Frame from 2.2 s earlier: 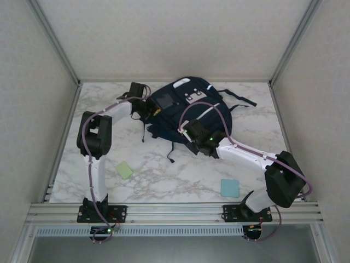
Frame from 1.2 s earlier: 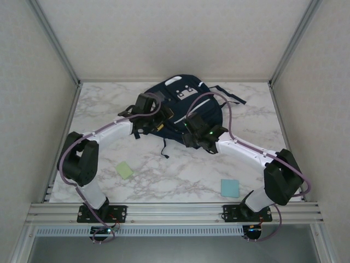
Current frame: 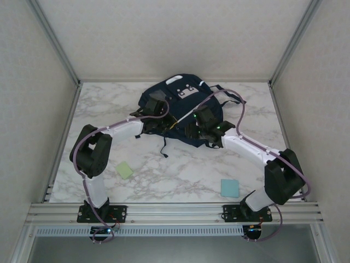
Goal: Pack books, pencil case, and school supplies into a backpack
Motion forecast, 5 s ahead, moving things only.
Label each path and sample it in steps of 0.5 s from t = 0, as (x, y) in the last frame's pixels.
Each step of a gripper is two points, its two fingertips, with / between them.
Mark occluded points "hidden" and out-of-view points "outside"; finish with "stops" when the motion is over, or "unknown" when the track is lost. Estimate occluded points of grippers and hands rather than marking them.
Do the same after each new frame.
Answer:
navy backpack: (182, 108) (182, 108) (181, 110) (179, 112) (173, 115) (167, 115) (167, 115) (169, 115) (176, 115) (179, 116) (179, 115)
left gripper: (171, 129)/(177, 123) (171, 129)/(177, 123) (167, 129)/(173, 123) (163, 129)/(168, 124) (148, 127)/(156, 121) (133, 124)/(147, 111) (142, 139)/(156, 123) (146, 143)/(157, 129) (142, 130)/(151, 120) (136, 125)/(148, 111) (143, 129)/(152, 118)
right gripper: (186, 138)/(185, 127) (183, 136)/(182, 128) (194, 133)/(193, 126) (205, 130)/(205, 125) (213, 127)/(214, 117) (197, 138)/(196, 130) (189, 140)/(188, 132) (191, 139)/(190, 131) (192, 142)/(191, 134) (191, 145)/(190, 138) (194, 143)/(192, 137)

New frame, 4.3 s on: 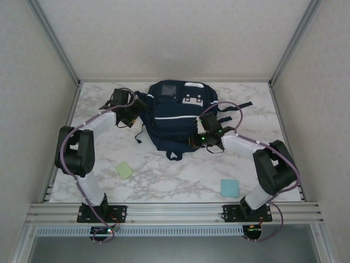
navy backpack: (179, 116) (179, 115) (179, 115) (179, 115) (177, 114) (173, 113) (165, 111) stops
left gripper: (134, 123)/(147, 107) (140, 127)/(150, 115) (146, 132)/(154, 123) (153, 137)/(158, 131) (148, 138)/(159, 126) (147, 139)/(159, 123) (153, 140)/(160, 122) (152, 136)/(157, 126) (151, 134)/(155, 127) (148, 132)/(153, 122) (142, 130)/(149, 118)
right gripper: (190, 145)/(189, 138) (193, 144)/(191, 137) (196, 142)/(193, 137) (199, 140)/(195, 136) (202, 134)/(197, 129) (198, 131)/(192, 126) (176, 138)/(170, 132) (185, 133)/(179, 128) (189, 131)/(183, 125) (184, 126)/(179, 118) (174, 120)/(172, 110)

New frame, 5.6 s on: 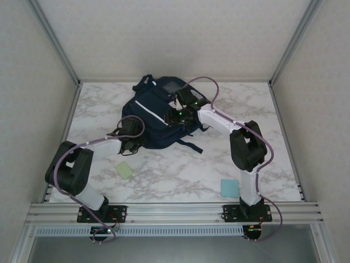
left gripper: (139, 145)/(145, 138) (144, 143)/(149, 137) (148, 142)/(153, 136) (151, 142)/(156, 135) (152, 142)/(157, 136) (154, 143)/(159, 137) (156, 143)/(161, 136) (160, 142)/(165, 135) (165, 140)/(171, 133) (167, 138)/(172, 131) (165, 139)/(170, 135)
right gripper: (167, 123)/(165, 116) (164, 127)/(163, 119) (161, 131)/(159, 122) (166, 126)/(164, 117) (169, 119)/(168, 111) (164, 127)/(162, 117) (167, 127)/(166, 117) (172, 124)/(172, 116) (176, 122)/(175, 116) stops

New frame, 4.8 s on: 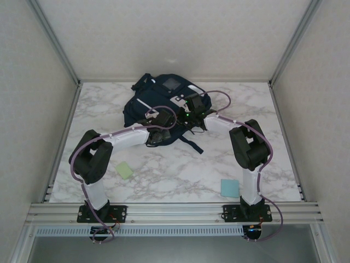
navy backpack: (166, 109) (166, 109) (167, 112) (173, 117) (179, 118) (182, 119) stops
left gripper: (166, 139)/(171, 134) (163, 139)/(168, 135) (159, 137)/(165, 134) (156, 136)/(162, 133) (161, 138)/(166, 135) (171, 142)/(177, 139) (174, 144)/(179, 142) (168, 142)/(173, 139) (159, 134)/(164, 131) (154, 130)/(160, 121) (154, 132)/(160, 120)
right gripper: (178, 122)/(177, 116) (179, 122)/(178, 116) (181, 123)/(179, 117) (190, 124)/(188, 117) (201, 114)/(200, 107) (208, 128)/(201, 117) (207, 140)/(200, 131) (203, 138)/(199, 132) (200, 133)/(199, 126) (198, 130)/(199, 119) (220, 154)/(210, 145)

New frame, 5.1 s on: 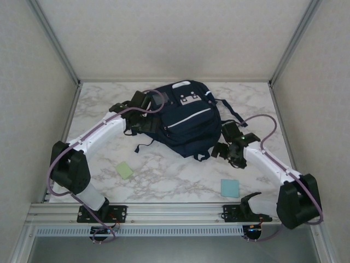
blue sticky note pad: (230, 188) (230, 188) (230, 188) (217, 182) (204, 175) (204, 175) (204, 176) (204, 176) (208, 168) (215, 155) (222, 141)
left gripper: (155, 133)/(160, 121) (161, 135)/(165, 125) (164, 136)/(167, 127) (165, 136)/(168, 127) (165, 136)/(168, 127) (165, 136)/(168, 127) (165, 136)/(168, 127) (165, 136)/(168, 127) (170, 136)/(174, 127) (179, 136)/(184, 128) (188, 136)/(194, 130)
right gripper: (227, 163)/(213, 154) (242, 187)/(218, 171) (235, 188)/(212, 172) (220, 181)/(195, 168) (211, 172)/(183, 169) (218, 171)/(189, 179) (218, 174)/(193, 182) (215, 175)/(194, 181) (215, 168)/(199, 171) (219, 156)/(207, 154) (222, 144)/(214, 138)

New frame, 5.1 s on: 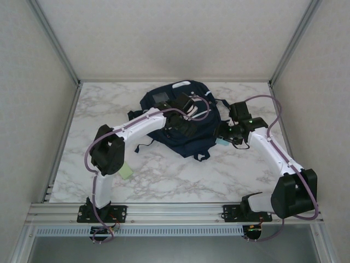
navy backpack: (183, 118) (183, 118) (183, 118) (181, 118) (179, 116) (178, 116) (178, 116) stops
blue sticky note pad: (224, 139) (224, 139) (224, 140) (207, 130) (195, 123) (192, 121) (187, 118) (182, 115) hidden hidden hidden
left gripper: (190, 136)/(196, 130) (189, 133)/(195, 127) (188, 129)/(194, 124) (186, 123)/(190, 119) (181, 118)/(186, 115) (179, 116)/(184, 113) (178, 116)/(182, 112) (169, 123)/(174, 119) (151, 144)/(159, 138) (132, 164)/(144, 157) (124, 175)/(138, 167)
right gripper: (223, 142)/(215, 135) (223, 142)/(215, 135) (223, 142)/(215, 135) (213, 135)/(200, 124) (206, 129)/(192, 117) (202, 128)/(193, 117) (194, 125)/(188, 115) (190, 123)/(184, 113) (192, 129)/(186, 120) (195, 135)/(188, 126) (195, 138)/(188, 129)

